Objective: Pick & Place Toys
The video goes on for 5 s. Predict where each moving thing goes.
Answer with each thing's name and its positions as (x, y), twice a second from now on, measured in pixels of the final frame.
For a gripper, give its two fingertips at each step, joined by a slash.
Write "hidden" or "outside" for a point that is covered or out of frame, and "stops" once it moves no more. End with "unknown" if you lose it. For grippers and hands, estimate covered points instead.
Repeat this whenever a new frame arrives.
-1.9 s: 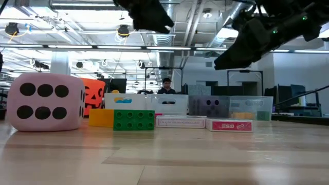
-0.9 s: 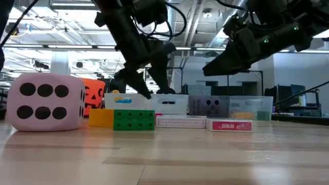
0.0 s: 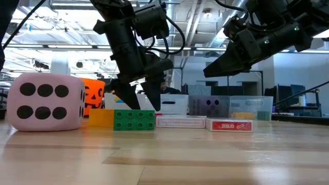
red toy brick: (151, 119) (151, 119) hidden (152, 110) (172, 69) (182, 33) (185, 29) (189, 24) (201, 26) (203, 22) (203, 23)
robot's left gripper: (141, 113)/(159, 109) (141, 112)/(159, 109) (137, 122)/(157, 120) (142, 122)/(149, 122) (163, 68)/(167, 62) (176, 39)/(178, 27) (178, 34)/(181, 21) (182, 34)/(185, 21) (194, 42)/(197, 28) (197, 32)/(199, 17) (195, 34)/(197, 19)
robot's right gripper: (204, 72)/(204, 75) (204, 72)/(204, 75) (204, 72)/(204, 76) (204, 72)/(204, 76) (207, 62)/(202, 65) (205, 36)/(198, 32) (201, 39)/(198, 35) (204, 28)/(198, 25) (207, 26)/(199, 23) (207, 31)/(200, 27) (205, 30)/(203, 29)

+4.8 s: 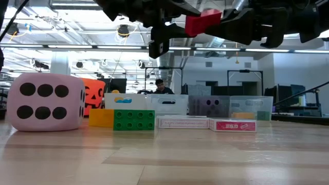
red toy brick: (203, 23) (202, 23) (205, 41) (214, 67) (223, 84) hidden hidden hidden hidden hidden hidden
robot's left gripper: (195, 34)/(198, 19) (194, 42)/(199, 16) (176, 24)/outside (161, 20)/(170, 6) (167, 48)/(177, 39) (168, 55)/(179, 46) (169, 53)/(180, 44) (172, 50)/(181, 42) (173, 48)/(183, 35) (132, 76)/(130, 78) (126, 85)/(117, 88)
robot's right gripper: (205, 30)/(202, 29) (204, 30)/(202, 30) (200, 47)/(201, 48) (218, 70)/(221, 69) (231, 87)/(234, 86) (235, 86)/(241, 84) (223, 89)/(233, 85) (231, 90)/(221, 94) (227, 94)/(221, 96) (223, 93)/(218, 94) (220, 88)/(216, 91)

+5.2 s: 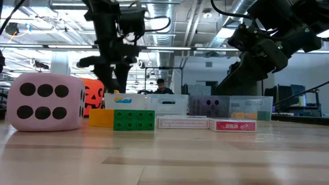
robot's left gripper: (124, 91)/(113, 94) (115, 113)/(101, 119) (121, 112)/(110, 118) (119, 113)/(108, 119) (119, 111)/(110, 116) (114, 118)/(104, 122) (108, 117)/(105, 117) (108, 117)/(106, 117) (109, 113)/(109, 113) (122, 81)/(121, 81) (122, 97)/(115, 99)
robot's right gripper: (220, 88)/(216, 91) (220, 88)/(215, 90) (219, 87)/(215, 89) (219, 87)/(215, 90) (215, 82)/(211, 84) (215, 82)/(211, 84) (215, 82)/(211, 84) (215, 82)/(211, 84) (215, 82)/(211, 84) (213, 78)/(209, 81) (210, 71)/(206, 75)

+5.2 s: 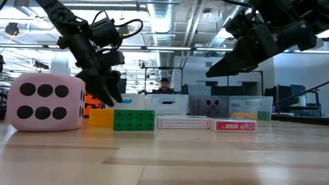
long blue toy brick: hidden hidden hidden hidden hidden hidden hidden (139, 88) (154, 54) (169, 26) (170, 31)
robot's left gripper: (121, 103)/(114, 106) (118, 110)/(112, 113) (117, 108)/(114, 112) (115, 112)/(110, 114) (115, 120)/(110, 122) (117, 120)/(113, 118) (120, 116)/(119, 116) (138, 87)/(138, 84) (151, 57)/(148, 48) (165, 38)/(163, 27) (166, 39)/(164, 28)
robot's right gripper: (209, 71)/(206, 75) (209, 70)/(205, 74) (205, 61)/(202, 67) (205, 61)/(202, 67) (205, 60)/(202, 66) (205, 59)/(202, 65) (205, 58)/(201, 65) (203, 50)/(198, 53) (198, 35)/(193, 28) (191, 30)/(186, 23) (194, 27)/(186, 22)

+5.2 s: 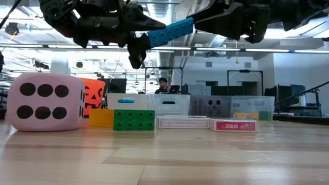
long blue toy brick: (171, 32) (172, 28) (174, 23) (167, 30) (168, 36) (173, 67) (178, 114) hidden hidden (161, 112) (158, 105)
robot's left gripper: (166, 39)/(165, 28) (168, 35)/(166, 24) (169, 30)/(168, 19) (165, 41)/(163, 29) (166, 41)/(164, 29) (166, 50)/(166, 36) (157, 27)/(155, 16) (153, 81)/(149, 78) (151, 116)/(146, 118) (152, 116)/(151, 118) (151, 118)/(151, 118)
robot's right gripper: (194, 26)/(186, 20) (189, 27)/(184, 22) (179, 24)/(174, 19) (154, 41)/(150, 35) (158, 42)/(155, 37) (163, 44)/(163, 40) (170, 58)/(170, 57) (176, 69)/(177, 67) (174, 72)/(178, 68) stops

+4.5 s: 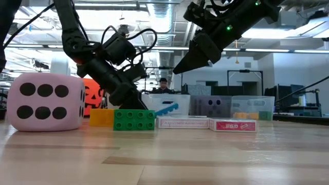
long blue toy brick: (161, 112) (158, 105) hidden hidden hidden hidden hidden hidden hidden hidden hidden
robot's left gripper: (152, 116)/(151, 118) (151, 118)/(151, 118) (156, 113)/(156, 113) (157, 106)/(161, 100) (154, 80)/(162, 75) (145, 93)/(155, 89) (139, 104)/(149, 101) (132, 113)/(153, 105) (136, 123)/(160, 114) (127, 127)/(151, 121) (125, 127)/(149, 124)
robot's right gripper: (174, 72)/(178, 68) (174, 72)/(178, 68) (174, 72)/(178, 68) (175, 73)/(178, 69) (189, 87)/(189, 80) (192, 89)/(191, 82) (189, 88)/(188, 81) stops

